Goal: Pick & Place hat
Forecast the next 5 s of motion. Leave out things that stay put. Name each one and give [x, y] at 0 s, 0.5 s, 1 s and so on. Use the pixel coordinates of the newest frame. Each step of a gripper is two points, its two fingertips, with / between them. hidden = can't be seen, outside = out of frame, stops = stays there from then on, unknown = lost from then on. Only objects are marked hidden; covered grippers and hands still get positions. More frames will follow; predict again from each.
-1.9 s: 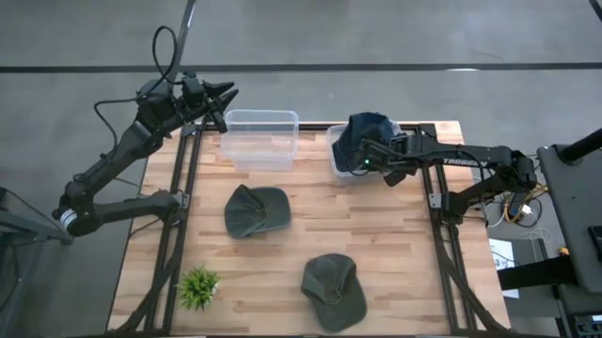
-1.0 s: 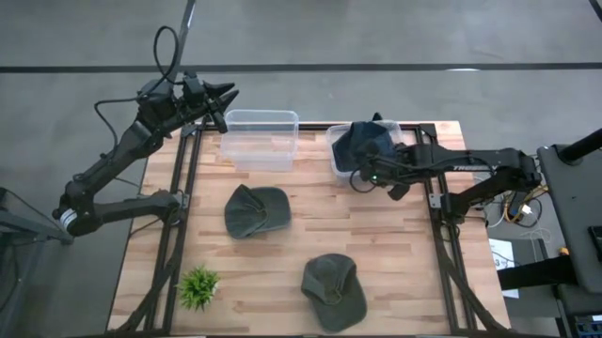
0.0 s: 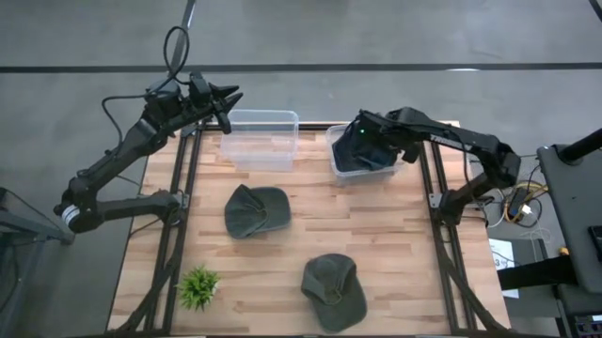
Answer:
robot's left gripper: [237, 86]/[240, 91] [237, 87]/[241, 92] [238, 92]/[242, 97] [230, 104]/[233, 110] [239, 141]/[241, 148] [250, 176]/[252, 183] [262, 208]/[264, 214] [250, 215]/[252, 221] [247, 218]/[249, 224] stops
robot's right gripper: [382, 144]/[385, 146] [377, 157]/[380, 157] [383, 145]/[386, 146] [379, 172]/[381, 171] [385, 228]/[386, 225] [390, 249]/[392, 246] [379, 268]/[381, 266] [364, 273]/[368, 268] [354, 281]/[363, 271] [346, 283]/[355, 274] [348, 280]/[353, 276]

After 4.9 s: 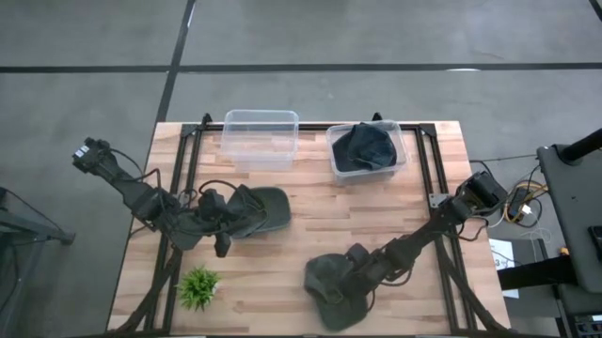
dark green cap: [336, 290] [331, 284] [324, 266] [314, 228] [310, 190] [305, 163] [275, 140] [253, 121] [250, 113] stops
robot's left gripper: [247, 219]/[249, 225] [246, 219]/[248, 224] [246, 219]/[248, 224] [246, 219]/[248, 225] [248, 213]/[250, 218] [238, 188]/[241, 194] [224, 162]/[228, 167] [222, 159]/[227, 163] [220, 153]/[225, 157] [217, 150]/[222, 153] [224, 153]/[229, 156]
robot's right gripper: [346, 282]/[353, 276] [349, 279]/[349, 279] [336, 258]/[337, 258] [329, 219]/[329, 219] [328, 180]/[328, 180] [326, 154]/[326, 154] [302, 128]/[302, 128] [270, 107]/[270, 107] [271, 100]/[271, 100] [274, 92]/[274, 92] [268, 96]/[268, 96]

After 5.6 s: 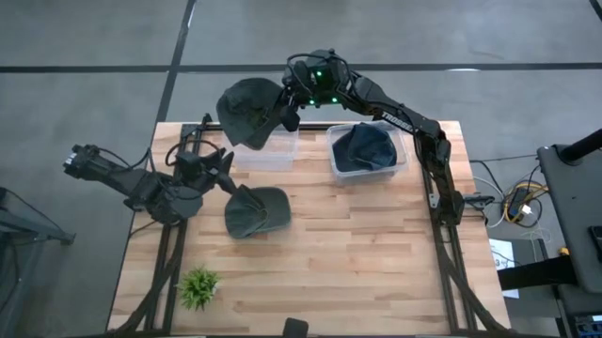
robot's left gripper: [226, 149]/[233, 151] [231, 149]/[243, 152] [232, 139]/[246, 141] [234, 136]/[248, 138] [238, 128]/[252, 130] [246, 125]/[247, 125] [245, 125]/[246, 125] [245, 123]/[245, 123] [254, 121]/[254, 120] [267, 114]/[267, 113] [270, 131]/[270, 131]
robot's right gripper: [268, 97]/[268, 97] [267, 96]/[267, 96] [267, 96]/[267, 96] [266, 95]/[266, 95] [265, 99]/[265, 99] [265, 99]/[265, 99] [267, 101]/[267, 99] [277, 96]/[279, 90] [307, 67]/[310, 60] [341, 47]/[346, 40] [353, 47]/[357, 41]

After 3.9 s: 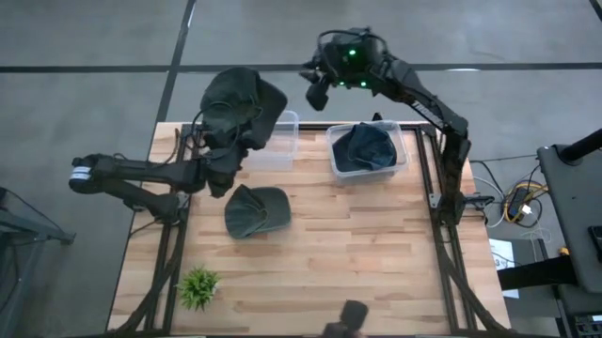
dark green cap: [243, 104] [248, 111] [254, 118] [258, 124] [258, 128] [257, 128] [256, 128] [255, 128] [253, 126] [254, 127] [253, 131]
robot's left gripper: [249, 121]/[249, 121] [264, 114]/[264, 113] [268, 128]/[269, 128] [268, 139]/[268, 139] [267, 141]/[267, 140] [266, 141]/[267, 140] [264, 142]/[265, 141] [263, 141]/[264, 140] [262, 139]/[262, 138] [262, 140]/[263, 138] [262, 145]/[263, 144]
robot's right gripper: [300, 74]/[303, 67] [335, 52]/[339, 44] [352, 47]/[357, 41] [353, 48]/[357, 42] stops

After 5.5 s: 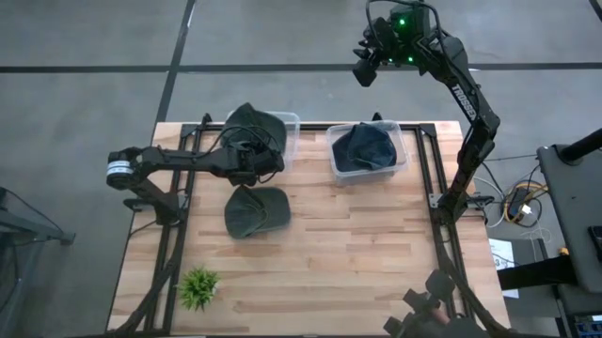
dark green cap: [254, 132] [253, 131] [252, 132] [252, 134] [252, 137] [252, 139] [254, 142] [259, 144] stops
robot's left gripper: [263, 146]/[263, 145] [262, 145]/[262, 144] [261, 143]/[261, 142] [261, 146]/[263, 140] [263, 150]/[267, 139] [262, 147]/[266, 137] [255, 144]/[260, 134] [264, 136]/[271, 128] [286, 172]/[293, 168] [267, 199]/[278, 199] [249, 189]/[260, 195]

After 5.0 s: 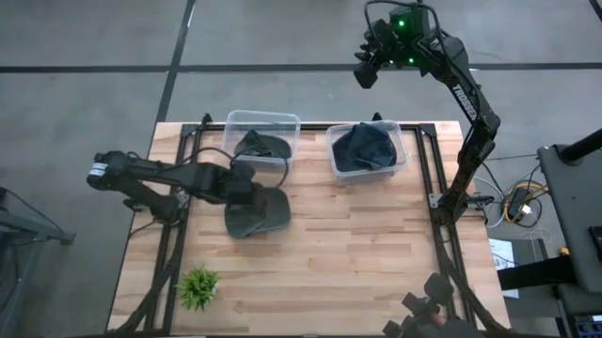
dark green cap: [256, 210] [256, 210] [256, 210] [256, 210] [256, 210] [256, 210] [256, 210] [259, 216] [262, 223] stops
robot's left gripper: [249, 189]/[260, 195] [251, 185]/[261, 193] [250, 188]/[259, 197] [259, 184]/[267, 193] [259, 182]/[267, 191] [255, 183]/[263, 191] [255, 179]/[261, 189] [255, 191]/[262, 200] [265, 198]/[271, 208] [272, 198]/[277, 208] [273, 207]/[274, 212]
robot's right gripper: [355, 56]/[360, 50] [355, 56]/[360, 50] [355, 56]/[360, 50] [357, 62]/[362, 56] [338, 96]/[338, 90] [347, 106]/[347, 99] [366, 119]/[368, 113] [373, 114]/[375, 108] stops

